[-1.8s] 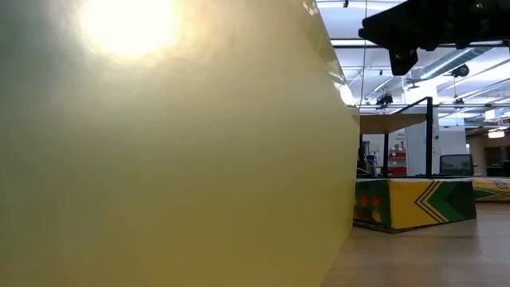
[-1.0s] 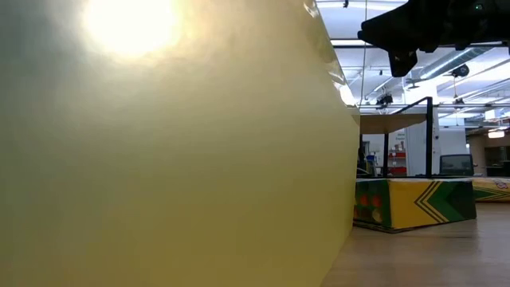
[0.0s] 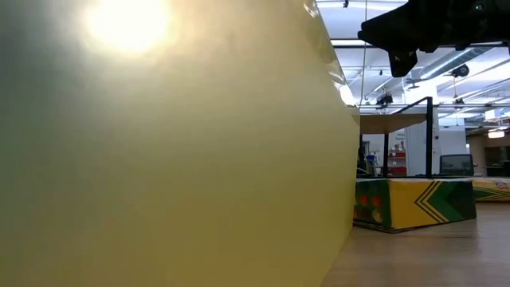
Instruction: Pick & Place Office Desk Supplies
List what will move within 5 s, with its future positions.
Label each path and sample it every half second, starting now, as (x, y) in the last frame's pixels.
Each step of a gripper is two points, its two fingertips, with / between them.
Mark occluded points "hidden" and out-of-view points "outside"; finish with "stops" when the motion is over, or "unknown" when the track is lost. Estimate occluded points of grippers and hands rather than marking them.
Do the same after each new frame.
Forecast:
robot's left gripper: (83, 179)/(66, 181) (76, 185)/(59, 187) (65, 200)/(45, 203) (59, 200)/(58, 200) (63, 165)/(62, 165) (16, 61)/(16, 61) outside outside outside outside outside

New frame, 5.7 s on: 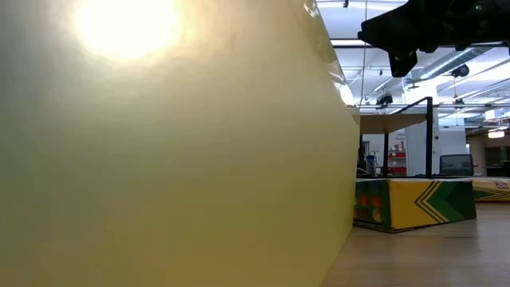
robot's left gripper: outside outside (60, 110)/(53, 101) (153, 96)/(146, 89) (140, 67)/(131, 60) (123, 75)/(112, 69) (115, 64)/(104, 59) (112, 84)/(102, 78) (111, 100)/(102, 96) (118, 104)/(111, 102) (128, 94)/(121, 92)

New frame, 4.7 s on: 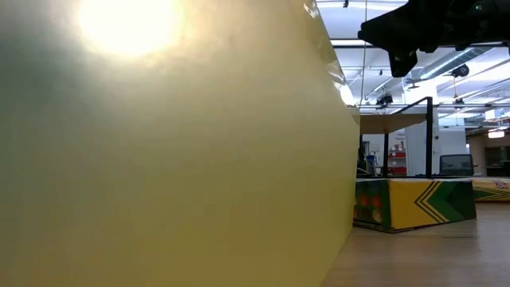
robot's left gripper: (126, 91)/(120, 88) (129, 96)/(122, 93) (128, 99)/(121, 97) (120, 118)/(113, 117) (118, 123)/(110, 122) stops
robot's right gripper: (361, 30)/(359, 36) (361, 29)/(358, 36) (361, 30)/(359, 36) (361, 29)/(358, 36) (361, 36)/(359, 41) (375, 100)/(374, 103) (364, 110)/(373, 122) (360, 120)/(361, 120) (352, 163)/(353, 156) (353, 177)/(354, 174) (355, 184)/(356, 181)

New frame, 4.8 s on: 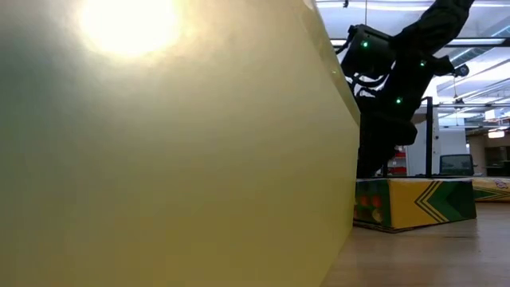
robot's left gripper: (117, 123)/(110, 123) (117, 123)/(110, 123) (117, 123)/(110, 123) (117, 123)/(110, 123) (117, 123)/(110, 123) (117, 123)/(110, 123) (117, 123)/(110, 123) (117, 123)/(110, 122) (117, 126)/(110, 126) (116, 131)/(108, 131) (115, 134)/(107, 135)
robot's right gripper: (356, 181)/(356, 178) (363, 191)/(364, 189) (362, 190)/(363, 189) (353, 184)/(354, 184) (321, 128)/(321, 132) (295, 63)/(295, 72) (253, 46)/(256, 55) (216, 8)/(225, 25) outside/(172, 10) (207, 26)/(220, 46) (255, 144)/(271, 156)

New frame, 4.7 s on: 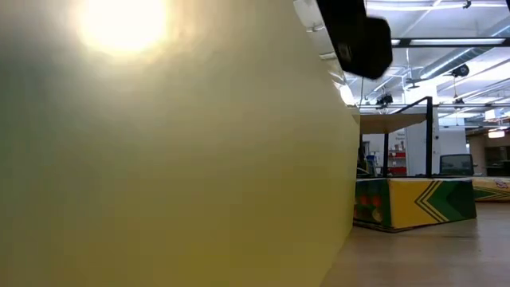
large glossy gold container: (172, 143) (179, 144) (184, 145) stops
robot's right gripper: (237, 61)/(253, 81) (259, 153)/(277, 164) (243, 142)/(275, 163) (273, 41)/(291, 61) (396, 71)/(393, 72) (453, 12)/(430, 42) (498, 45)/(467, 57) outside/(496, 119) (486, 156)/(470, 154) (488, 195)/(471, 187) (486, 200)/(472, 192)

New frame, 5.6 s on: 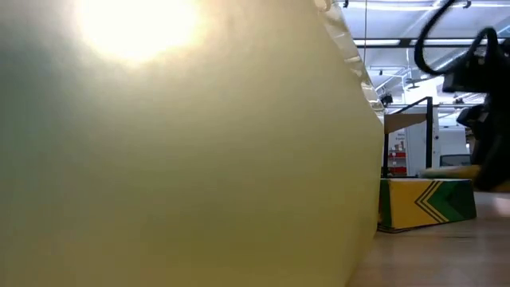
long yellow and green packet: (473, 178) hidden hidden hidden (349, 12) hidden hidden hidden hidden hidden hidden
robot's right gripper: (477, 188)/(470, 185) (412, 61)/(411, 73) outside outside (281, 79)/(295, 93) (265, 128)/(282, 137) (258, 126)/(285, 141) (230, 74)/(255, 88) (231, 95)/(249, 98) (287, 102)/(296, 101) (432, 80)/(414, 73)

